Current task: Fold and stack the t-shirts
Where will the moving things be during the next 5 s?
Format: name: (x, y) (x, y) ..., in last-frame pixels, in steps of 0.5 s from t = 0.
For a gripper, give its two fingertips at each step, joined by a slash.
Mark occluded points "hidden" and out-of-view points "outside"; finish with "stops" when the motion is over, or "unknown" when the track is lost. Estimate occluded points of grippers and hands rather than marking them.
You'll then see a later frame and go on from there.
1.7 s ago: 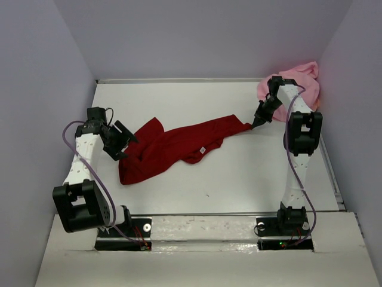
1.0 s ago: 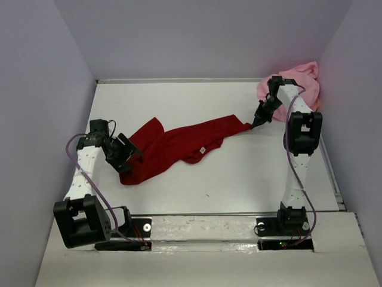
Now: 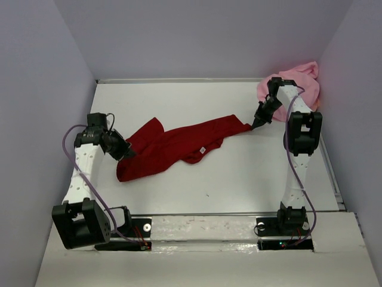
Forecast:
robot's left gripper: (135, 153)/(135, 153) (115, 102)/(115, 102) (130, 164)/(130, 164) (135, 172)/(142, 164) (120, 158)/(134, 142) (122, 160)/(133, 145) (122, 164)/(133, 150) (126, 174)/(137, 162) (126, 175)/(136, 165) (118, 167)/(129, 157) (121, 167)/(129, 160)

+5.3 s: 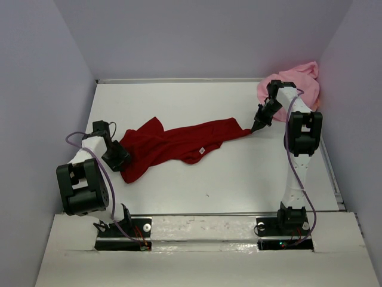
red t-shirt: (173, 144) (173, 144) (173, 144) (174, 143) (176, 139) (178, 134) (176, 118) (177, 97) (174, 107) (173, 164) (186, 182)
robot's left gripper: (123, 169)/(130, 163) (123, 171)/(130, 165) (125, 173)/(130, 168) (128, 168)/(128, 168) (122, 129)/(122, 129) (124, 118)/(124, 118) (114, 81)/(114, 81) (107, 49)/(107, 49) (99, 82)/(99, 82) (48, 139)/(48, 139) (111, 136)/(111, 136)
robot's right gripper: (252, 133)/(252, 133) (252, 132)/(252, 132) (252, 133)/(252, 133) (252, 133)/(252, 133) (251, 129)/(251, 129) (253, 100)/(253, 100) (251, 90)/(251, 90) (259, 49)/(259, 49) (256, 90)/(256, 90) (317, 107)/(317, 107) (271, 107)/(271, 107)

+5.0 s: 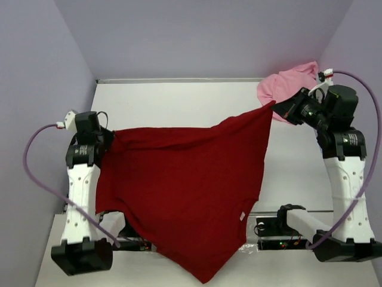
robot's left gripper: (109, 134)/(109, 134) (129, 129)/(129, 129) (133, 109)/(135, 107) (130, 101)/(141, 91) (131, 119)/(140, 111) (126, 119)/(135, 111) (126, 117)/(135, 111) (130, 119)/(137, 114) (134, 118)/(138, 115) (129, 115)/(136, 111) (130, 116)/(136, 112)
robot's right gripper: (272, 105)/(272, 105) (254, 118)/(254, 118) (248, 110)/(248, 110) (247, 110)/(247, 110) (247, 109)/(247, 109) stops

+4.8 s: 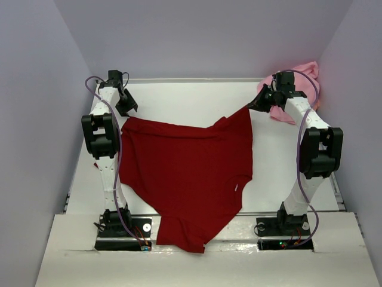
red t-shirt: (186, 175) (186, 175) (184, 172) (183, 170) (181, 166) (180, 165) (179, 167) (179, 166) (179, 159) (180, 153) (180, 151)
robot's left gripper: (130, 116)/(136, 111) (130, 117)/(136, 113) (131, 120)/(136, 117) (134, 115)/(134, 115) (128, 85)/(128, 85) (130, 81)/(130, 81) (128, 91)/(128, 91) (117, 104)/(117, 104) (116, 112)/(116, 112) (120, 111)/(120, 111) (115, 90)/(115, 90)
robot's right gripper: (247, 107)/(247, 107) (247, 106)/(247, 106) (247, 107)/(247, 107) (247, 107)/(247, 107) (248, 110)/(248, 110) (248, 114)/(248, 114) (244, 108)/(244, 108) (237, 99)/(237, 99) (230, 91)/(230, 91) (228, 86)/(228, 86) (230, 87)/(230, 87)

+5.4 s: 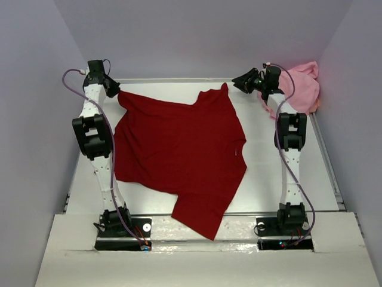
red t-shirt: (180, 151) (180, 151) (180, 151) (180, 151) (180, 151) (180, 151) (180, 151) (181, 149) (184, 144) (186, 141) (187, 141)
robot's left gripper: (119, 91)/(119, 91) (121, 93)/(121, 93) (121, 89)/(121, 89) (121, 90)/(121, 90) (122, 90)/(122, 90) (122, 91)/(122, 91) (120, 92)/(120, 92) (118, 94)/(118, 94) (117, 98)/(117, 98) (118, 101)/(118, 101) (118, 95)/(121, 90)
robot's right gripper: (232, 80)/(234, 84) (236, 96)/(240, 103) (238, 121)/(244, 127) (241, 134)/(247, 140) (246, 138)/(252, 144) (239, 139)/(243, 143) (241, 141)/(241, 141) (241, 137)/(241, 137) (245, 124)/(245, 124) (247, 119)/(247, 119) (248, 121)/(248, 121)

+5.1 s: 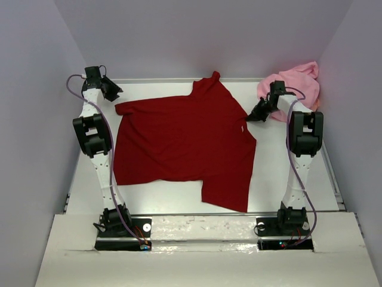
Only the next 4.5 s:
robot's left gripper: (119, 95)/(122, 91) (118, 101)/(121, 96) (121, 119)/(125, 114) (121, 131)/(125, 126) (122, 131)/(122, 131) (124, 134)/(124, 134) (121, 144)/(121, 144) (112, 133)/(112, 133) (111, 147)/(118, 135) (101, 132)/(109, 117)

